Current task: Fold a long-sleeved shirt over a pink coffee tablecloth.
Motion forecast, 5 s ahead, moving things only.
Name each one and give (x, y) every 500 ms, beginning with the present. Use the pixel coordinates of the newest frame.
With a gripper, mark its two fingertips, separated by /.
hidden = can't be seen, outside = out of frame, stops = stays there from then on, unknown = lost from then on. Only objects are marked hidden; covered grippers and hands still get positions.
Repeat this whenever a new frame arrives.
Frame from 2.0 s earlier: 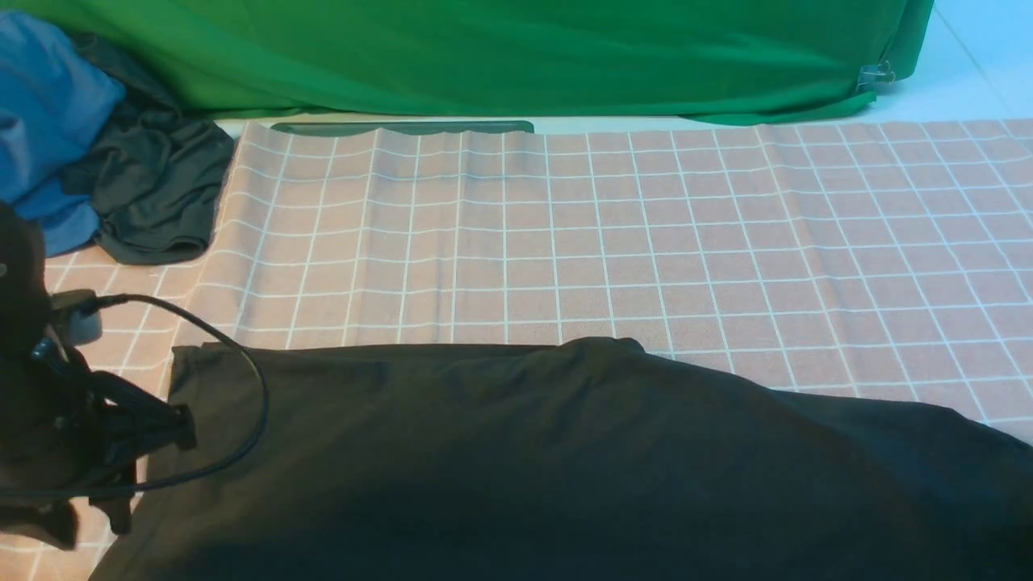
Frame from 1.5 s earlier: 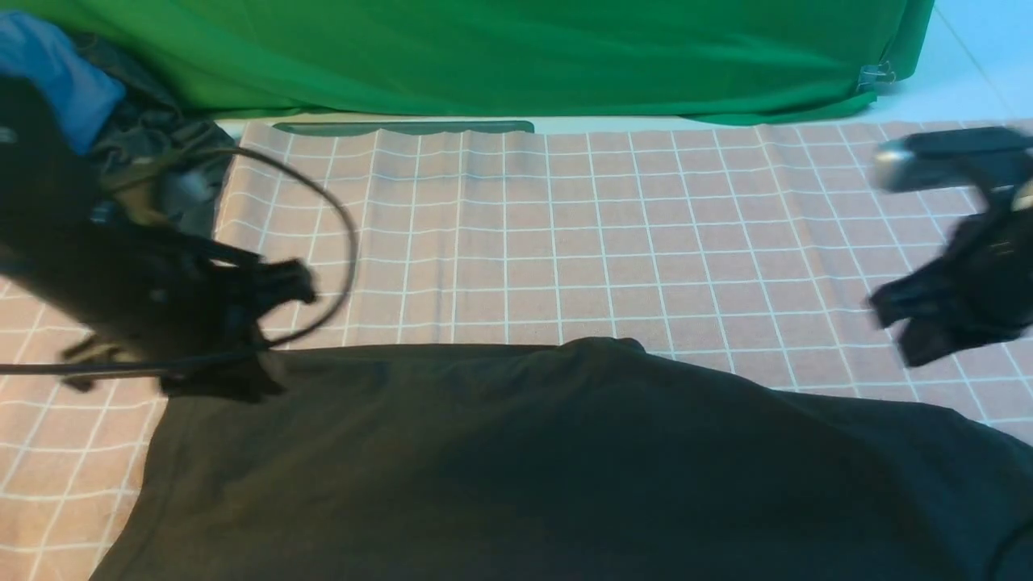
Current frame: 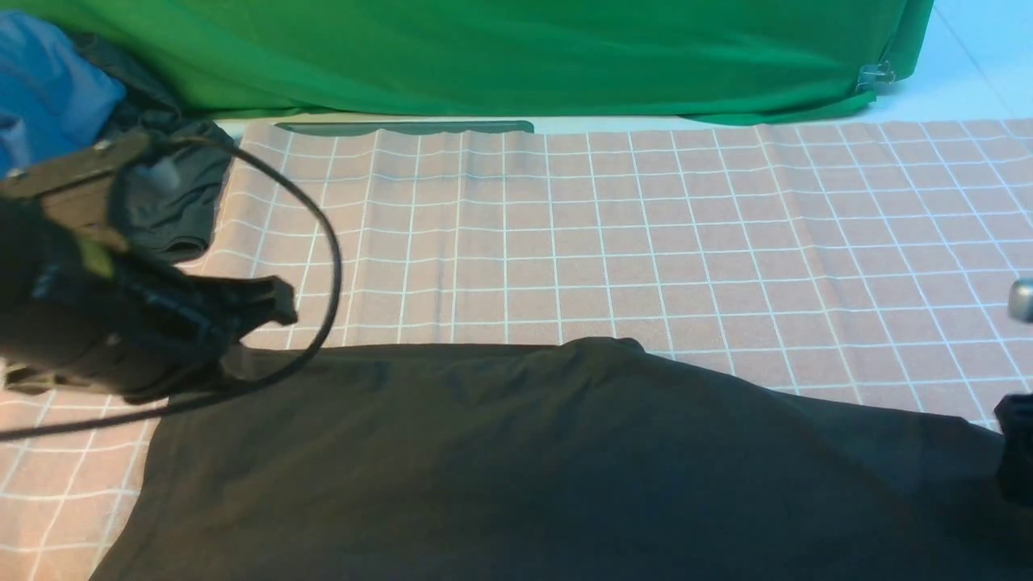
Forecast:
dark long-sleeved shirt: (557, 475) (557, 475) (611, 442) (633, 421) (529, 445) (508, 457) (500, 458) (499, 458) stops
robot's left gripper: (235, 369)/(237, 368) (207, 369)/(209, 369) (215, 373)/(217, 373) (223, 358)/(225, 358) (228, 342)/(230, 342) (179, 346)/(181, 345) (154, 382)/(157, 382) (233, 418)/(235, 418) (279, 442)/(287, 439) (282, 475)/(330, 462) (283, 481)/(287, 480)
robot's right gripper: (1011, 489)/outside (1011, 521)/(1027, 523) outside (824, 157)/(840, 160) (451, 269)/(469, 270) (312, 386)/(334, 386) (288, 377)/(346, 374) (615, 253)/(619, 250) (718, 375)/(722, 372) (692, 341)/(696, 338) (693, 343)/(697, 340)

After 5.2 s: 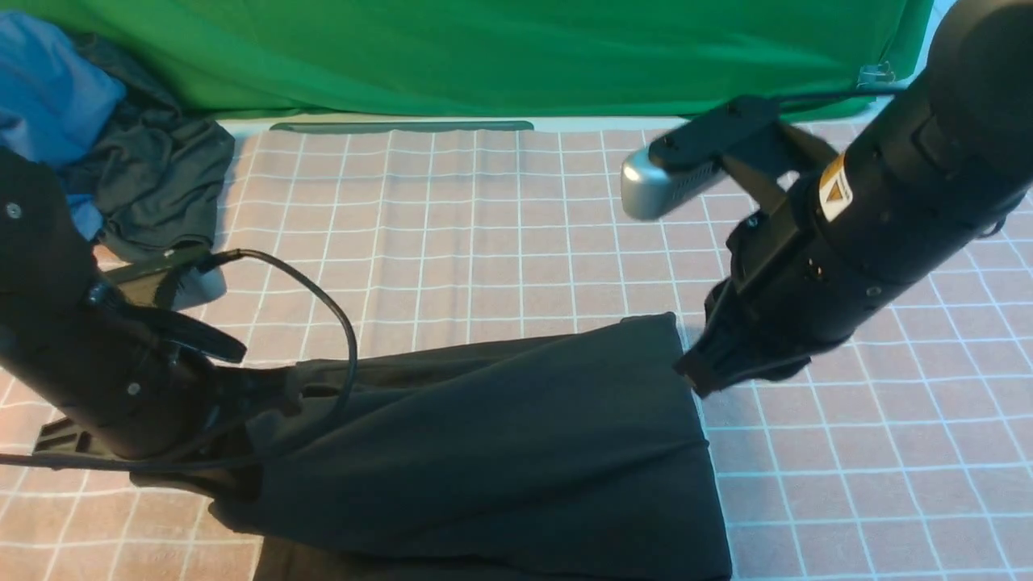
robot's left gripper: (244, 485)/(248, 484) (174, 525)/(215, 521) (278, 420)/(311, 409) (364, 520)/(366, 519) (332, 514)/(334, 514) (306, 518)/(308, 517) (301, 457)/(303, 456) (312, 433)/(314, 433) (236, 430)/(239, 429) (220, 520)/(308, 492) (261, 513)/(322, 499)
robot's right gripper: (705, 370)/(709, 367) (691, 387)/(695, 384) (675, 370)/(679, 368) (688, 465)/(692, 462) (684, 510)/(688, 507) (703, 564)/(707, 561) (737, 550)/(741, 547) (745, 460)/(749, 457) (758, 416)/(771, 409) (732, 347)/(751, 336) (726, 339)/(747, 328)

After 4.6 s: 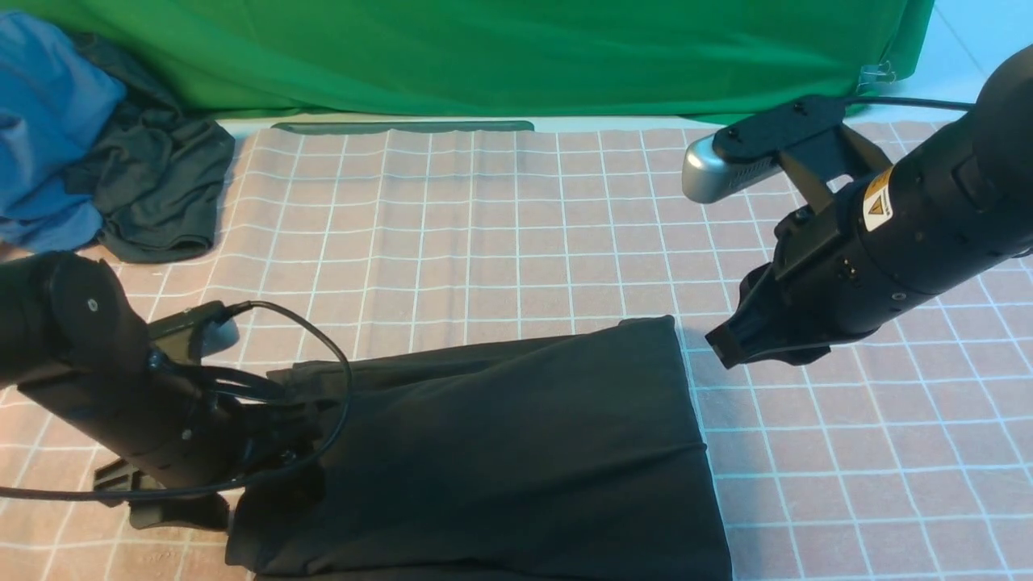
dark long-sleeved shirt: (487, 458) (487, 458) (491, 458) (494, 458) (497, 457) (523, 386) (564, 331) (589, 327) (579, 334) stops
robot's left gripper: (228, 515)/(319, 488) (276, 510)/(318, 501) (288, 476)/(297, 475) (286, 475)/(295, 474) (293, 457)/(301, 456) (326, 358)/(334, 355) (382, 292)/(390, 289) (400, 295)/(407, 292) (330, 251)/(375, 239) (155, 56)/(157, 55) (3, 225)/(5, 224)
robot's right gripper: (731, 346)/(751, 336) (724, 335)/(745, 324) (735, 349)/(762, 339) (656, 404)/(717, 384) (647, 415)/(662, 409) (679, 309)/(690, 307) (724, 244)/(735, 241) (743, 265)/(756, 262) (800, 240)/(838, 224) outside outside

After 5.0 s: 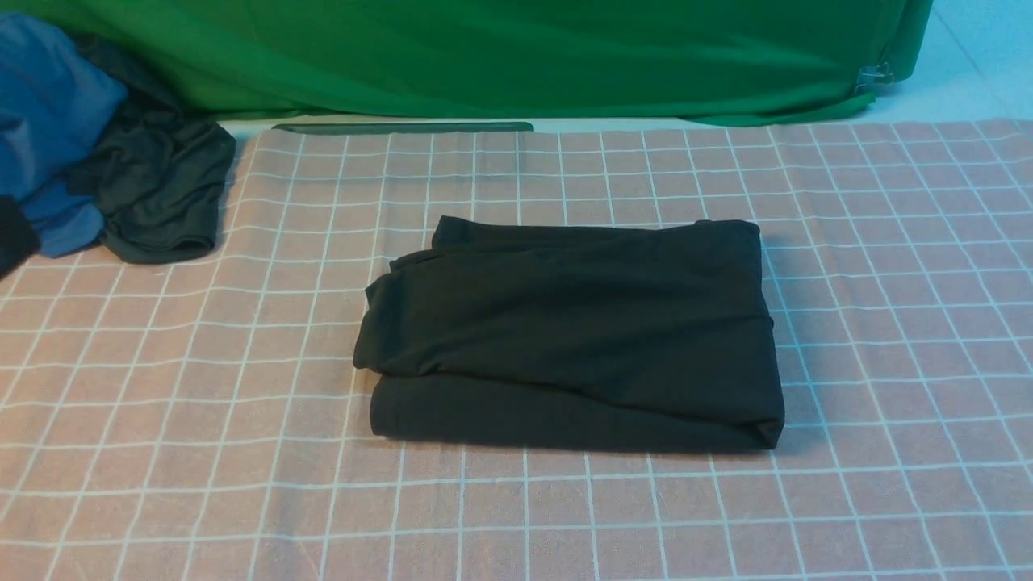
robot's left gripper: (3, 225)/(5, 224) (71, 316)/(73, 315) (84, 331)/(86, 330) (57, 307)/(59, 306) (25, 316)/(28, 315) (58, 462)/(61, 462) (79, 501)/(82, 501) stops

